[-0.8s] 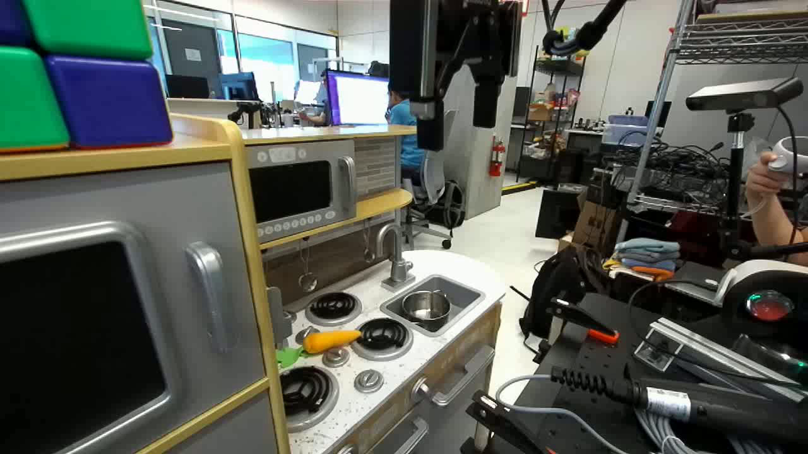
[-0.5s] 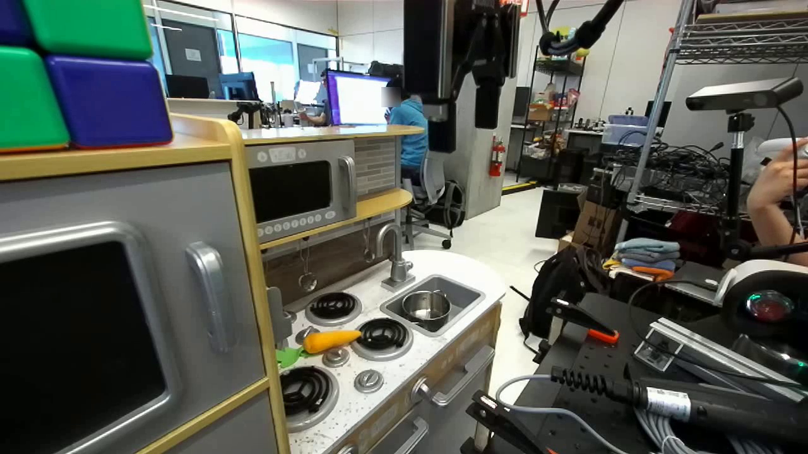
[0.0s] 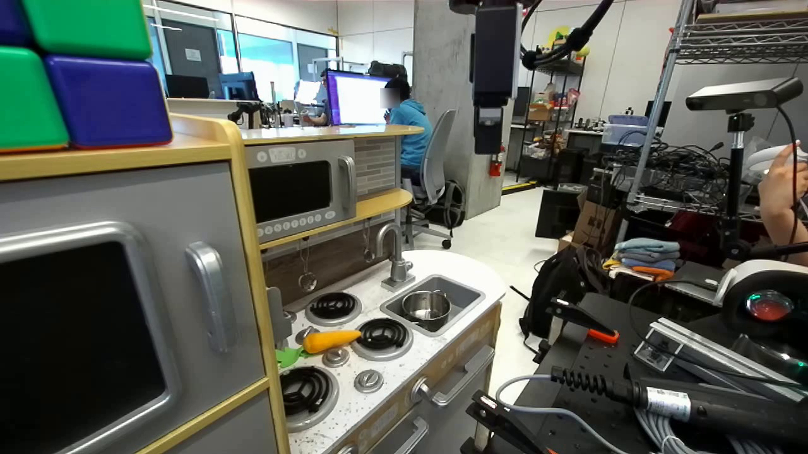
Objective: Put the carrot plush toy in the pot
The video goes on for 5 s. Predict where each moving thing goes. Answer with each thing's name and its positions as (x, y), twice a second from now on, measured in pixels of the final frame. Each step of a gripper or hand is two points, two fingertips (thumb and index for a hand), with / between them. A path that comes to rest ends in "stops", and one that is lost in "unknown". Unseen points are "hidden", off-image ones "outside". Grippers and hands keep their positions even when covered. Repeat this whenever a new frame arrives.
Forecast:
human hand: (789, 148)/(773, 160) (776, 183)/(757, 188) (759, 206)/(738, 207) (734, 211)/(715, 214) (709, 216)/(692, 220) (703, 207)/(683, 212) (701, 197)/(678, 204) (698, 236)/(674, 244) (693, 272)/(670, 280) (678, 282)/(657, 288) (660, 293)/(643, 299)
gripper: (484, 136)/(487, 152) (494, 148)/(535, 156) (472, 156)/(504, 171) (392, 172)/(389, 198) (391, 221)/(377, 248) (379, 221)/(364, 248) (375, 231)/(378, 257) (372, 239)/(375, 264) (358, 283)/(362, 315) (344, 295)/(344, 330) (338, 304)/(333, 339)

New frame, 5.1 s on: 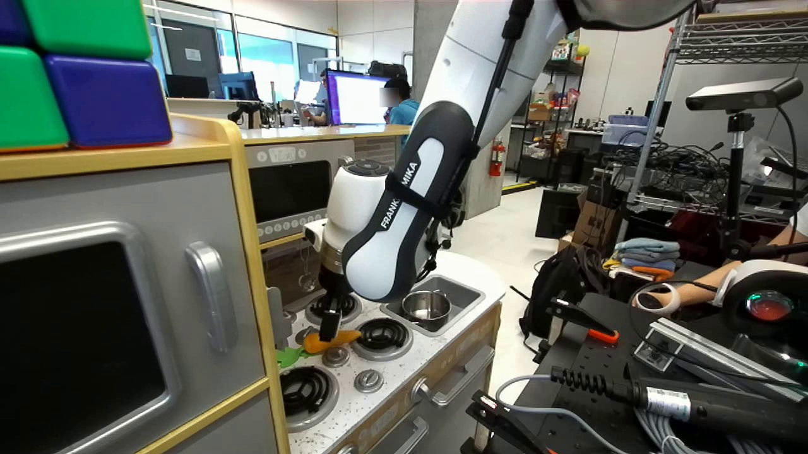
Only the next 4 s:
orange carrot plush toy: (322, 344) (322, 344) (322, 344) (326, 337) (347, 327) (410, 293) (436, 273) (435, 285) (427, 311)
human hand: (655, 296)/(639, 301) (655, 300)/(639, 305) (654, 304)/(639, 309) (668, 293)/(658, 304) outside (732, 247)/(718, 255) (733, 243)/(719, 251) (746, 226)/(729, 235) (766, 202)/(745, 212)
gripper: (335, 304)/(329, 338) (328, 308)/(317, 342) (324, 321)/(314, 349) (327, 332)/(323, 341) (352, 322)/(350, 326) (412, 296)/(411, 299) (437, 264)/(435, 267) (431, 260)/(418, 275) (414, 244)/(393, 266)

